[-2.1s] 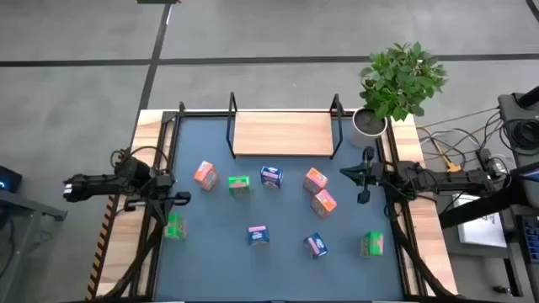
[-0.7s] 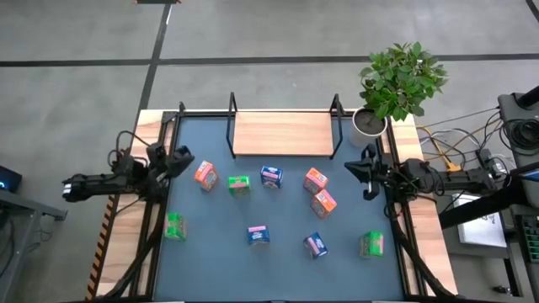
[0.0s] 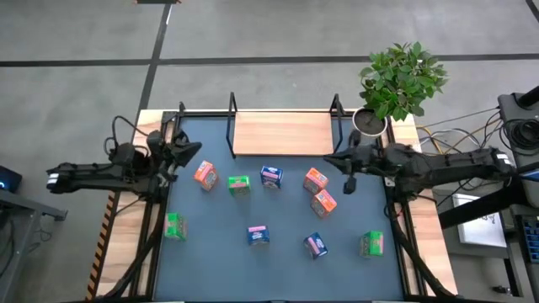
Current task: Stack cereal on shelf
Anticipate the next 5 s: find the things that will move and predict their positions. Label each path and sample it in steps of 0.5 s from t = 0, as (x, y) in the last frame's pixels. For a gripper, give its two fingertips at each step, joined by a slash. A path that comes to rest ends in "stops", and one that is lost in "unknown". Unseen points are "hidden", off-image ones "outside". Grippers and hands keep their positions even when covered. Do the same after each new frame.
orange cereal box: (315, 181) (315, 181) (315, 181) hidden (315, 181) (315, 181) (315, 181) (315, 181) hidden (271, 124) (258, 116)
robot's left gripper: (205, 145)/(205, 145) (220, 150)/(220, 150) (216, 149)/(216, 149) (216, 150)/(216, 150) (217, 150)/(217, 150) (216, 149)/(216, 149) (216, 149)/(216, 149) (216, 149)/(216, 149) (216, 149)/(216, 149) (210, 147)/(210, 147) (203, 146)/(203, 146)
robot's right gripper: (315, 160)/(315, 160) (299, 166)/(299, 166) (320, 178)/(320, 178) (314, 180)/(320, 172) (311, 180)/(320, 170) (310, 183)/(317, 174) (311, 182)/(315, 177) (309, 180)/(313, 174) (296, 161)/(300, 155) (269, 120)/(272, 114) (260, 117)/(261, 111)

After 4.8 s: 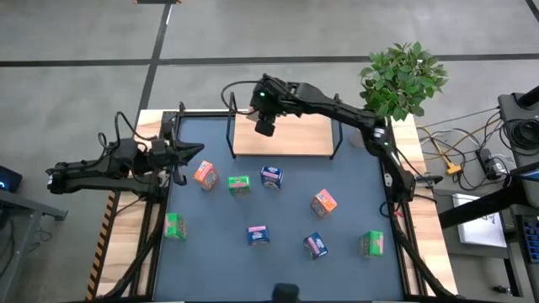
robot's right gripper: (259, 113)/(261, 107) (258, 118)/(260, 111) (258, 120)/(260, 109) (260, 116)/(263, 104) (272, 120)/(272, 120) (263, 115)/(263, 114) (254, 129)/(254, 129) (255, 119)/(255, 119) (253, 123)/(253, 123) (251, 120)/(251, 120) (253, 118)/(253, 118)

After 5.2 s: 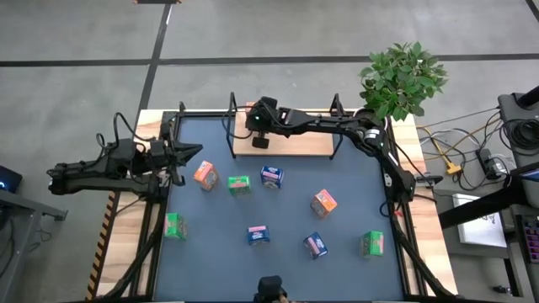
robot's left gripper: (204, 146)/(204, 146) (204, 146)/(204, 146) (204, 146)/(204, 146) (204, 146)/(204, 146) (207, 148)/(207, 148) (224, 163)/(224, 163) (239, 173)/(239, 173) (243, 189)/(243, 192) (241, 175)/(241, 191) stops
robot's right gripper: (255, 120)/(255, 120) (255, 117)/(255, 117) (254, 116)/(254, 116) (255, 116)/(255, 116) (257, 129)/(257, 129) (271, 167)/(271, 166) (289, 177)/(289, 177) (307, 169)/(307, 169) (313, 168)/(313, 168) stops

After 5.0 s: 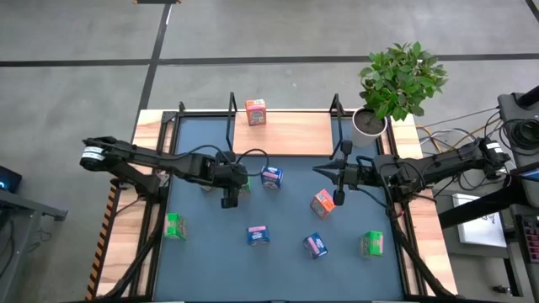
green cereal box: (240, 185) (250, 172) (277, 141) (283, 131) stops
robot's left gripper: (241, 179)/(241, 187) (249, 162)/(248, 171) (275, 129)/(275, 137) (280, 119)/(281, 126) (282, 120)/(284, 128) (283, 118)/(285, 129) (282, 115)/(283, 121) (284, 123)/(284, 123) (283, 118)/(283, 118) (283, 117)/(283, 117) (276, 131)/(276, 131)

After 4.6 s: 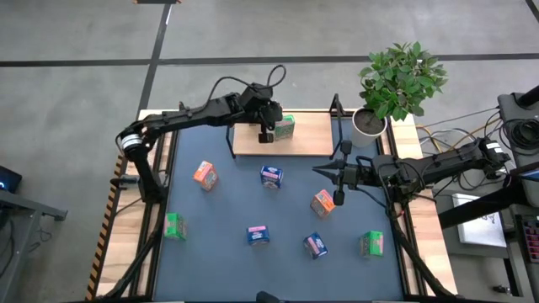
robot's left gripper: (282, 118)/(282, 118) (277, 129)/(277, 129) (279, 127)/(279, 127) (287, 120)/(287, 120) (287, 118)/(287, 118) (287, 114)/(287, 114) (287, 131)/(287, 131) (283, 124)/(283, 124) (285, 127)/(285, 127) (290, 112)/(290, 112) (289, 116)/(289, 116)

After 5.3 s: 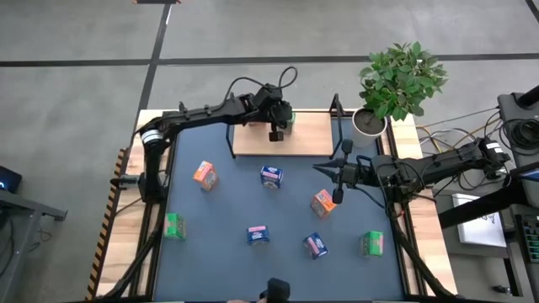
robot's left gripper: (290, 117)/(290, 117) (289, 114)/(289, 114) (288, 109)/(288, 109) (289, 108)/(289, 108) (288, 129)/(288, 129) (285, 123)/(285, 123) (285, 121)/(285, 121) (284, 122)/(284, 122) (286, 122)/(286, 122) (285, 106)/(285, 106) (285, 107)/(285, 107)

